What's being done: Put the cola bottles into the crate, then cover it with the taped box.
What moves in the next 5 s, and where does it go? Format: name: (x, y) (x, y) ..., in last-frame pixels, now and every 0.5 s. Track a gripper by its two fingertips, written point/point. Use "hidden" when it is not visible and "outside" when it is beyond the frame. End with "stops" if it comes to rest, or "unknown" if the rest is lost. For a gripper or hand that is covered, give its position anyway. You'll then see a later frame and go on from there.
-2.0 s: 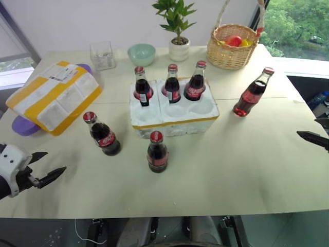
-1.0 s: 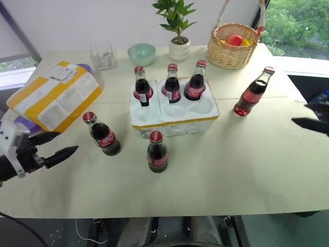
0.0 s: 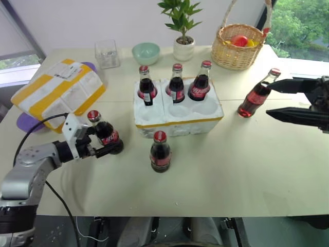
glass cola bottle: (106, 134) (103, 136) (119, 91) (141, 84) (147, 92) (148, 98) (149, 104) (149, 106) (149, 106) stops
glass cola bottle: (160, 152) (160, 152) (163, 152) (163, 151) (163, 151) (162, 151) (161, 151) (161, 151) (162, 148) (171, 119) (179, 91)
white foam box with yellow tape: (58, 96) (58, 96) (60, 92) (61, 91) (60, 91) (59, 92) (57, 93) (57, 93) (56, 93) (54, 93) (52, 93)
left gripper: (107, 128)/(120, 144) (111, 129)/(121, 143) (135, 90)/(141, 106) (154, 82)/(160, 98) (151, 94)/(156, 112) (139, 110)/(140, 132) (126, 125)/(124, 152) (124, 127)/(122, 154) (125, 124)/(123, 151) (128, 121)/(127, 148) (130, 118)/(130, 145)
right gripper: (266, 86)/(265, 112) (258, 91)/(256, 115) (248, 102)/(245, 124) (242, 108)/(237, 129) (229, 114)/(224, 135) (206, 124)/(203, 147) (182, 134)/(181, 159) (164, 140)/(165, 165) (152, 141)/(152, 165) (161, 115)/(159, 134) (170, 89)/(166, 103)

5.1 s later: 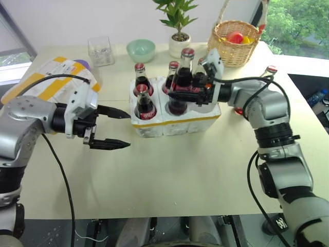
glass cola bottle: (181, 84) (180, 93) (180, 100) (178, 103) (178, 103) (178, 103) (176, 102) (176, 102) (176, 102) (176, 102) (180, 103)
glass cola bottle: (254, 93) (255, 93) (256, 94) (257, 94) (257, 94) (257, 94) (259, 67) (211, 82) (204, 99) (204, 101) (208, 101)
white foam box with yellow tape: (51, 93) (53, 93) (56, 93) (56, 93) (56, 93) (56, 93) (52, 94) (52, 94) (52, 94) (52, 94) (59, 92)
left gripper: (131, 117)/(131, 145) (141, 113)/(141, 140) (152, 108)/(154, 134) (155, 106)/(157, 131) (153, 106)/(154, 132) (149, 108)/(151, 134) (148, 108)/(150, 134) (148, 108)/(150, 134) (147, 109)/(150, 134) (106, 109)/(119, 130) (11, 127)/(27, 147)
right gripper: (172, 82)/(168, 95) (201, 94)/(191, 105) (238, 103)/(222, 114) (264, 104)/(243, 110) (266, 96)/(246, 101) (261, 90)/(243, 94) (259, 67)/(240, 71) (209, 81)/(196, 90) (205, 93)/(188, 107) (235, 77)/(223, 95) (234, 79)/(230, 104)

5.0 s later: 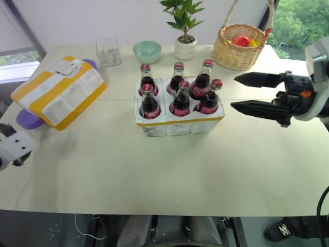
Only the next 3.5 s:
white foam box with yellow tape: (59, 92) (59, 92) (59, 92) (89, 60) (127, 21) (173, 47) (178, 77) (178, 84)
left gripper: (11, 127)/(27, 147) (24, 113)/(41, 130) (30, 112)/(40, 122) (48, 80)/(53, 89) (67, 38)/(71, 50) (105, 56)/(106, 66) (117, 82)/(117, 96) (104, 92)/(106, 118)
right gripper: (234, 79)/(230, 104) (238, 79)/(237, 108) (241, 80)/(240, 109) (245, 84)/(243, 112) (250, 90)/(247, 116) (251, 93)/(246, 116) (252, 92)/(245, 115) (252, 95)/(246, 117)

